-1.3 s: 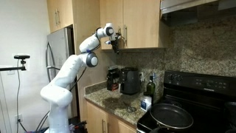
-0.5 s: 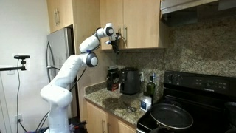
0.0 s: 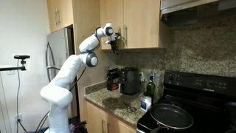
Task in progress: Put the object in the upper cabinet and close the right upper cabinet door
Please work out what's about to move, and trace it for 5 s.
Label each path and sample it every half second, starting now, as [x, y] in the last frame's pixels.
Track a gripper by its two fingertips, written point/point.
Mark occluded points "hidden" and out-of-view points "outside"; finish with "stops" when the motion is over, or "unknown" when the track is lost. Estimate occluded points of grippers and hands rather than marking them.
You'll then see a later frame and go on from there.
gripper: [117, 54]/[115, 53] [114, 52]/[111, 52] [109, 49]/[104, 49] [106, 46]/[101, 46] [107, 57]/[102, 55] [103, 57]/[97, 55] [109, 60]/[105, 60] [110, 61]/[106, 60] [111, 67]/[107, 67] [113, 68]/[109, 68] [111, 68]/[109, 69]

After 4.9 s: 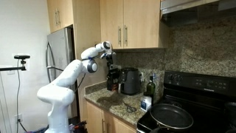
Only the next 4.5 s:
gripper: [112, 68]/[109, 69] [111, 68]/[108, 70] [106, 69]/[104, 71] [103, 69]/[101, 72] [110, 76]/[109, 78] [111, 76]/[110, 78] [117, 76]/[114, 76] [117, 76]/[113, 76] [114, 77]/[111, 77] [110, 77]/[110, 78]

